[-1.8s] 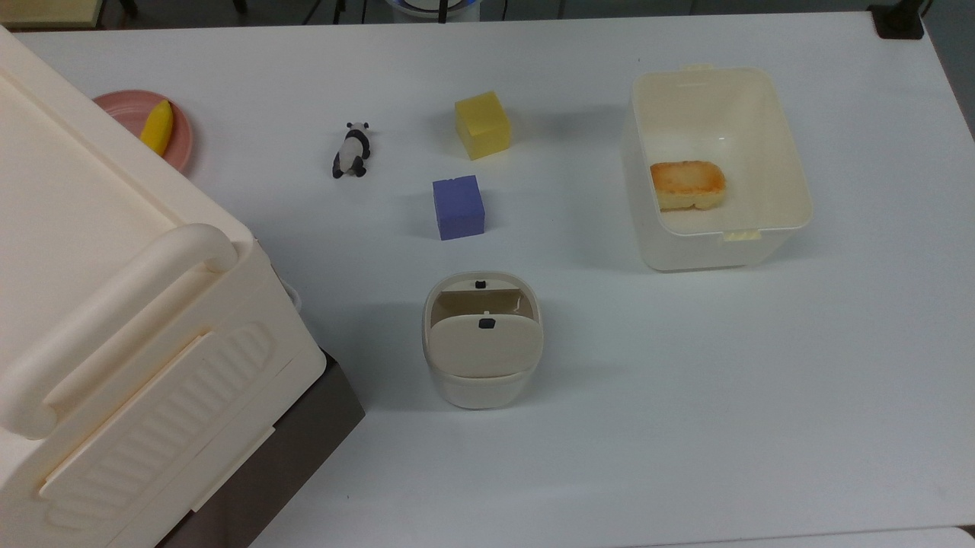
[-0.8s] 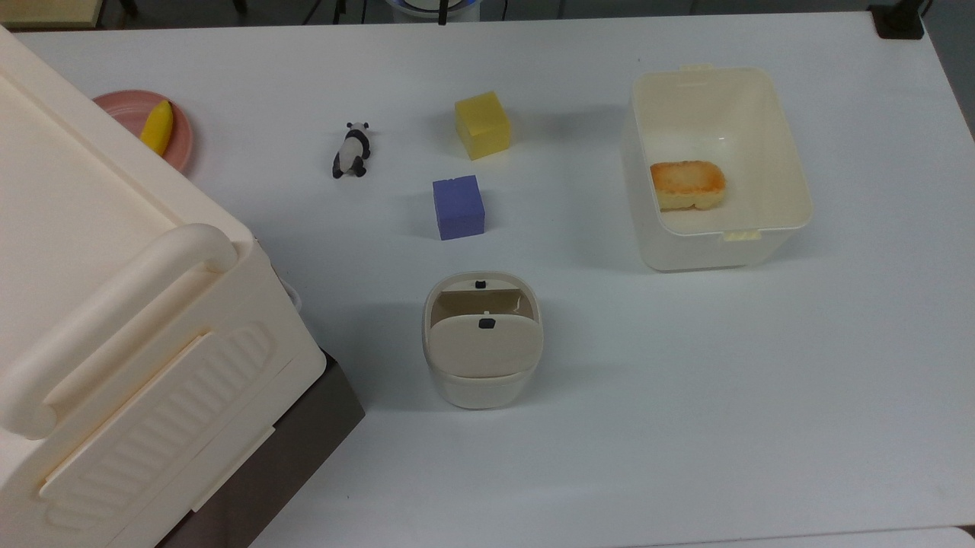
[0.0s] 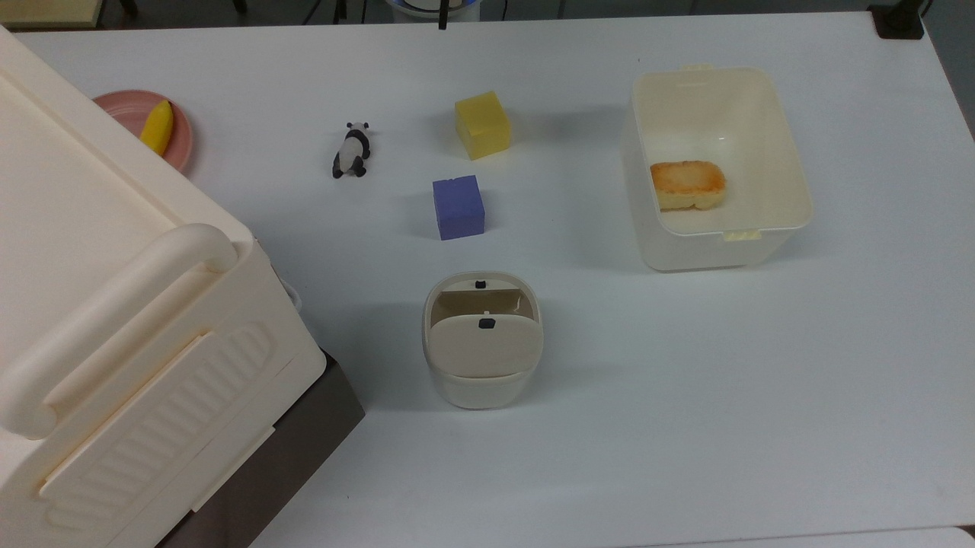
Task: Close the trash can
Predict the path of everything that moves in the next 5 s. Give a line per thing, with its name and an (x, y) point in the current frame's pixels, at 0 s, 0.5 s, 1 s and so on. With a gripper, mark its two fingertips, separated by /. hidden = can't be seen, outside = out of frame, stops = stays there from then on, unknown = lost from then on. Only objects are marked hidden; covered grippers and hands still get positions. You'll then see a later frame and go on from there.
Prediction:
gripper: (349, 17)/(438, 27) (349, 18)/(438, 27) (350, 21)/(438, 28) (362, 36)/(436, 41) (385, 53)/(401, 54) (381, 177)/(382, 177) (373, 254)/(374, 254) (461, 276)/(462, 276) (505, 302)/(506, 302) (496, 341)/(497, 341) (489, 362)/(490, 362)

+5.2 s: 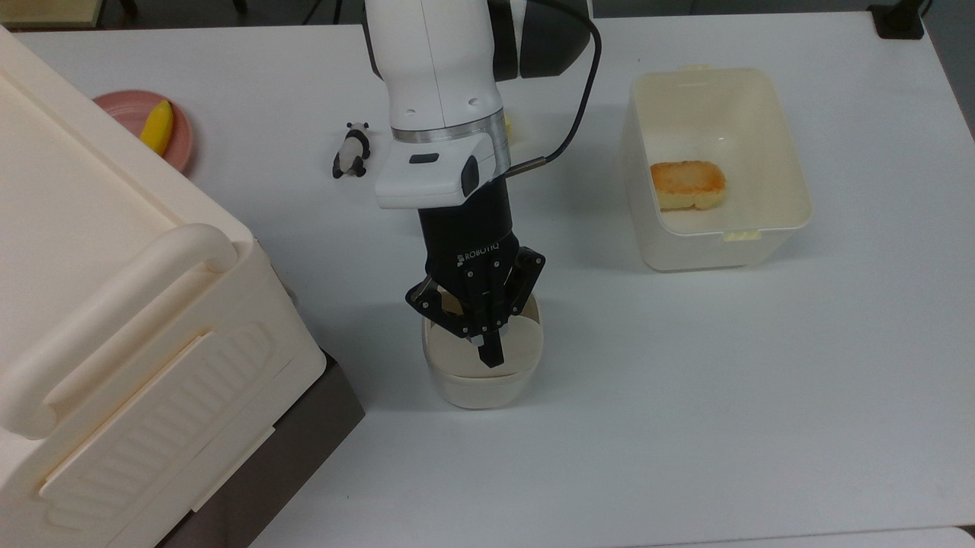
gripper: (493, 362)/(493, 362) (505, 358)/(506, 358) (504, 347)/(505, 347) (502, 330)/(503, 330) (493, 324)/(494, 324) (485, 317)/(486, 317) (475, 294)/(476, 294) (471, 278)/(472, 278) stops

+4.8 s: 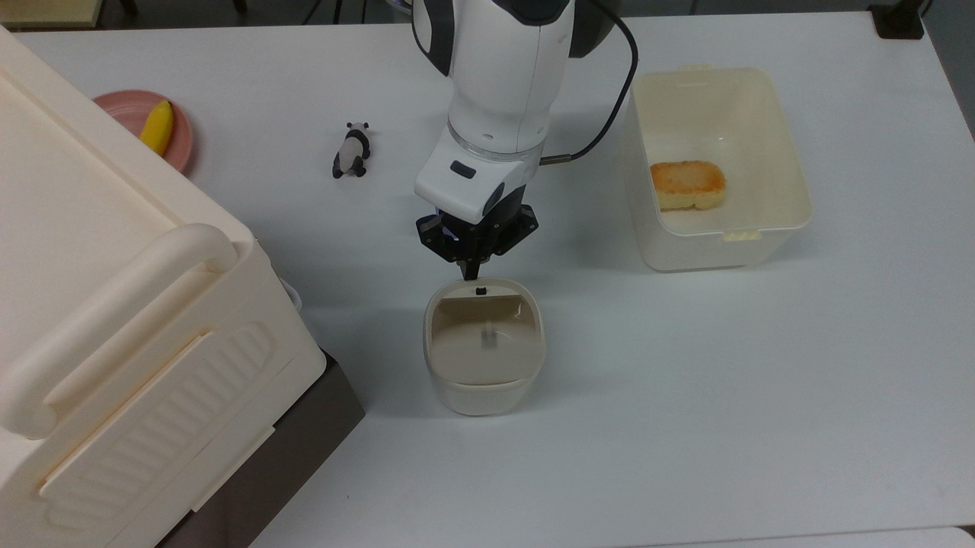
gripper: (470, 276)/(470, 275) (468, 274)/(469, 273) (437, 261)/(459, 259) (435, 271)/(436, 270) (436, 303)/(437, 303) (448, 322)/(449, 322) (491, 321)/(492, 320) (515, 325)/(516, 325) (514, 327)/(514, 326) (504, 332)/(505, 332) (493, 351)/(494, 351)

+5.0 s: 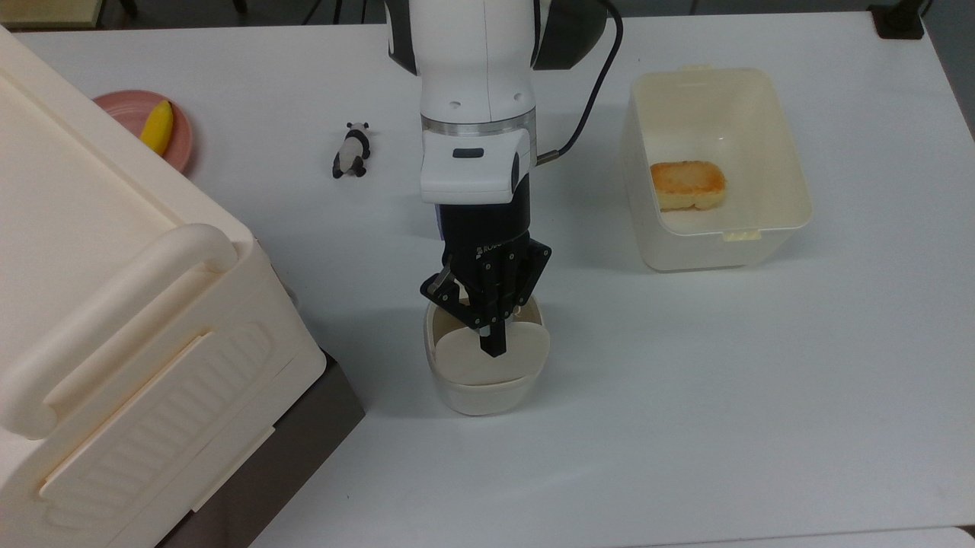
gripper: (493, 352)/(494, 351) (497, 353)/(497, 352) (507, 351)/(508, 351) (511, 345)/(511, 345) (499, 347)/(500, 347) (485, 341)/(486, 341) (482, 333)/(483, 333) (484, 324)/(485, 324) (480, 314)/(481, 313) (478, 305)/(479, 305) (480, 303)/(481, 303)

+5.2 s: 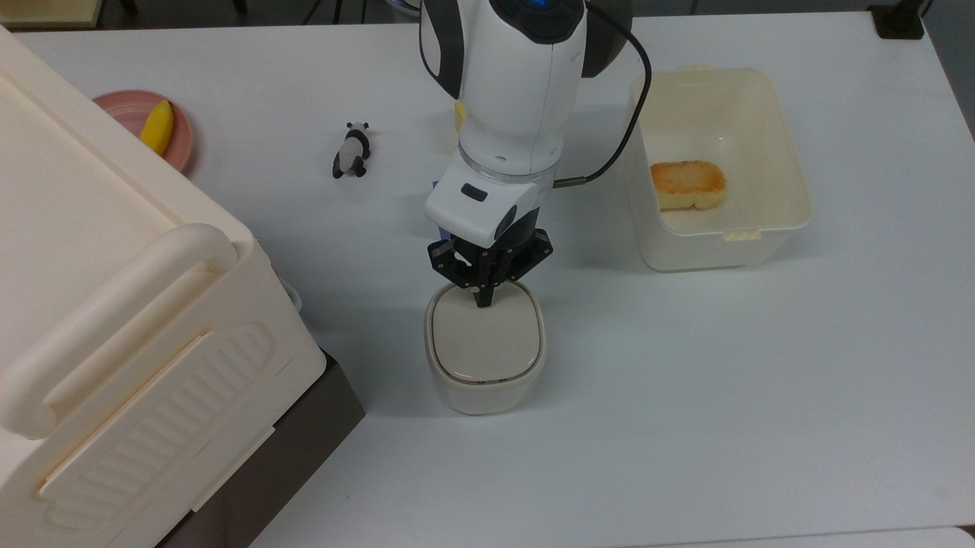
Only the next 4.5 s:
gripper: (483, 302)/(484, 302) (483, 298)/(484, 298) (481, 295)/(482, 295) (476, 287)/(477, 287) (478, 138)/(479, 138) (419, 13)/(424, 14) outside outside outside/(395, 5) outside/(404, 9)

